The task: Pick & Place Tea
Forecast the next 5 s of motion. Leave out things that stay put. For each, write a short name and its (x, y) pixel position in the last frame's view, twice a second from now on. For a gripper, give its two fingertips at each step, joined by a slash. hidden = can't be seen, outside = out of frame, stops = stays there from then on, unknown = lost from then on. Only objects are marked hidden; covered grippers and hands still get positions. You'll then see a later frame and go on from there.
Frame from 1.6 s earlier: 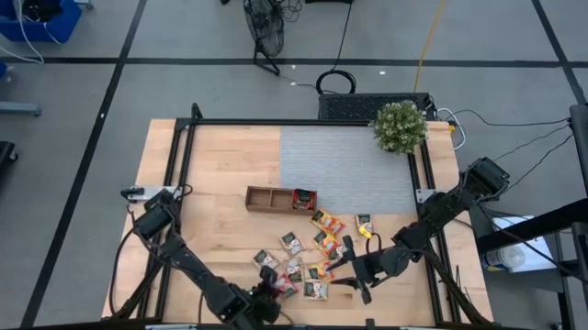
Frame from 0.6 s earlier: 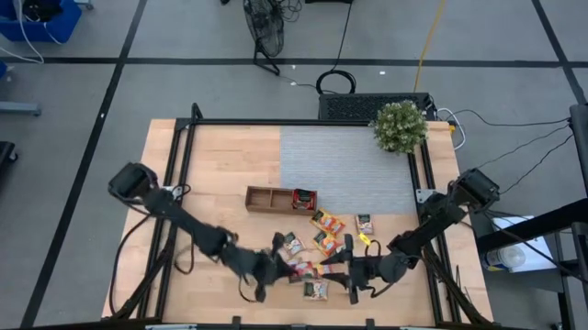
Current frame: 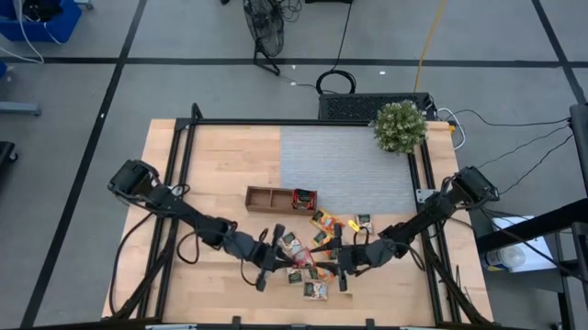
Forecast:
red tea packet: (302, 258) (299, 250) (296, 242) (296, 228) (299, 210) stops
robot's left gripper: (299, 266)/(299, 267) (301, 260)/(301, 260) (301, 261)/(300, 262) (282, 243)/(282, 245) (282, 239)/(282, 241) stops
robot's right gripper: (310, 263)/(309, 253) (310, 268)/(308, 258) (304, 251)/(304, 251) (304, 208)/(304, 208) (305, 199)/(305, 199) (303, 204)/(303, 204) (303, 208)/(303, 207) (302, 212)/(304, 201) (301, 225)/(300, 222) (298, 215)/(298, 215) (299, 216)/(299, 216)

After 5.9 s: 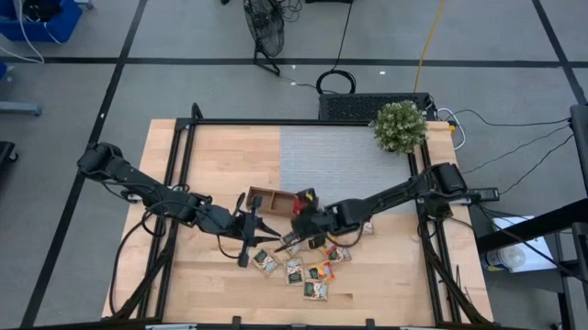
robot's left gripper: (282, 236)/(282, 239) (282, 236)/(282, 240) (282, 236)/(282, 239) (282, 236)/(282, 239) (282, 236)/(282, 239) (282, 236)/(282, 239) (284, 235)/(283, 238) (263, 223)/(262, 226) (254, 215)/(254, 218) stops
robot's right gripper: (297, 215)/(297, 215) (312, 233)/(312, 233) (316, 224)/(316, 224) (312, 207)/(312, 207) (310, 193)/(310, 193) (317, 192)/(317, 192) (342, 218)/(342, 218) (349, 225)/(349, 225) (344, 245)/(343, 241) (327, 235)/(325, 226) (331, 230)/(329, 222)

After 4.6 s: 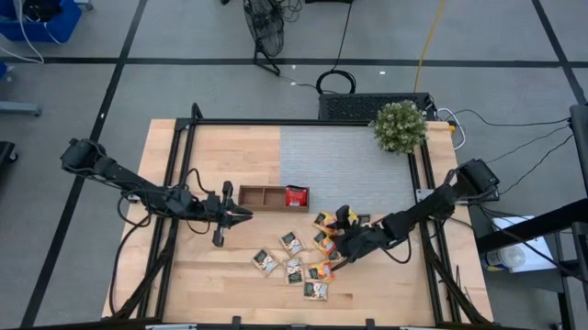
yellow-orange tea packet: (326, 223) (322, 221) (318, 220) (315, 222) (312, 224) (309, 226) (307, 229) (304, 231) (303, 232) (305, 231) (308, 230)
robot's left gripper: (254, 215)/(254, 218) (254, 215)/(254, 218) (254, 215)/(254, 218) (254, 215)/(254, 218) (254, 215)/(254, 218) (254, 215)/(254, 218) (254, 215)/(254, 218) (259, 229)/(258, 232) (295, 241)/(294, 244) (303, 233)/(303, 236) (288, 218)/(289, 221)
robot's right gripper: (327, 236)/(325, 227) (330, 228)/(328, 219) (325, 226)/(324, 218) (318, 224)/(317, 210) (316, 227)/(315, 213) (315, 226)/(314, 220) (312, 235)/(312, 235) (307, 226)/(307, 226) (314, 229)/(314, 229) (318, 232)/(318, 232) (319, 231)/(319, 231)

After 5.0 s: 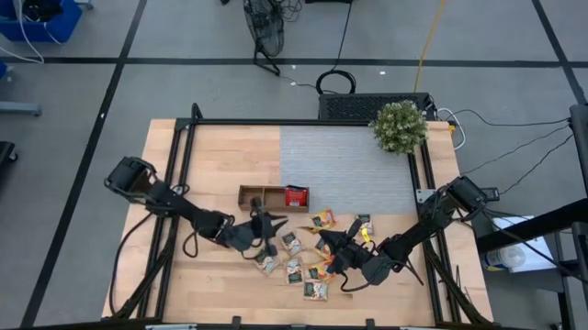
yellow-orange tea packet: (308, 230) (308, 230) (307, 229) (306, 229) (302, 226) (287, 218) (249, 192) stops
robot's left gripper: (288, 218)/(289, 221) (298, 221)/(300, 235) (300, 221)/(301, 233) (301, 228)/(301, 233) (302, 228)/(302, 228) (289, 215)/(289, 215) (247, 185)/(247, 185) (247, 190)/(247, 190) (247, 187)/(247, 187) (250, 183)/(250, 183) (249, 181)/(250, 185)

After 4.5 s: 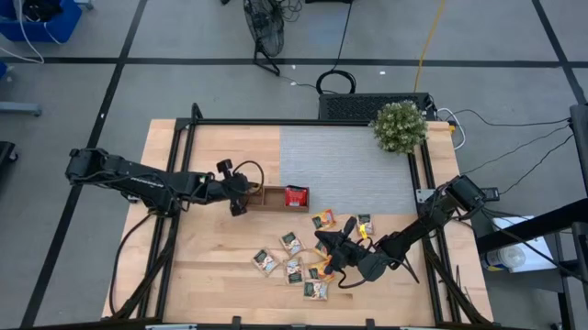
yellow-orange tea packet: (323, 220) (323, 220) (323, 220) (323, 220) (322, 221) (321, 222) (318, 220) (313, 217) (313, 204) (305, 201) (302, 199)
robot's left gripper: (250, 183)/(250, 183) (249, 181)/(250, 185) (251, 171)/(254, 175) (251, 172)/(254, 176) (253, 180)/(255, 184) (253, 180)/(255, 184) (253, 180)/(255, 183) (255, 178)/(258, 181) (281, 196)/(282, 201) (294, 201)/(295, 206) (296, 202)/(297, 207)
robot's right gripper: (314, 232)/(314, 232) (314, 232)/(314, 232) (316, 241)/(318, 238) (328, 234)/(332, 223) (332, 228)/(337, 220) (328, 224)/(333, 217) (324, 225)/(326, 221) (316, 220)/(316, 220) (323, 204)/(323, 204) (312, 199)/(312, 199) (310, 197)/(310, 197)

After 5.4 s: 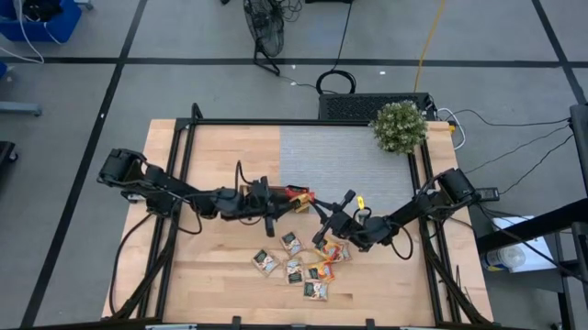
yellow-orange tea packet: (301, 202) (289, 202) (266, 197) (259, 197) (254, 197) (254, 197) hidden hidden hidden hidden hidden
robot's left gripper: (297, 199)/(298, 203) (296, 204)/(296, 205) (260, 186)/(260, 186) (249, 190)/(249, 190) (255, 187)/(255, 189) (253, 180)/(255, 187) (246, 187)/(247, 194) (254, 205)/(254, 207) (247, 205)/(247, 205) (250, 205)/(250, 205) (253, 200)/(253, 200)
robot's right gripper: (310, 198)/(310, 198) (304, 208)/(305, 207) (311, 226)/(312, 223) (311, 228)/(313, 225) (311, 229)/(313, 226) (312, 229)/(313, 226) (323, 208)/(325, 206) (334, 196)/(335, 193) (330, 190)/(331, 188) stops

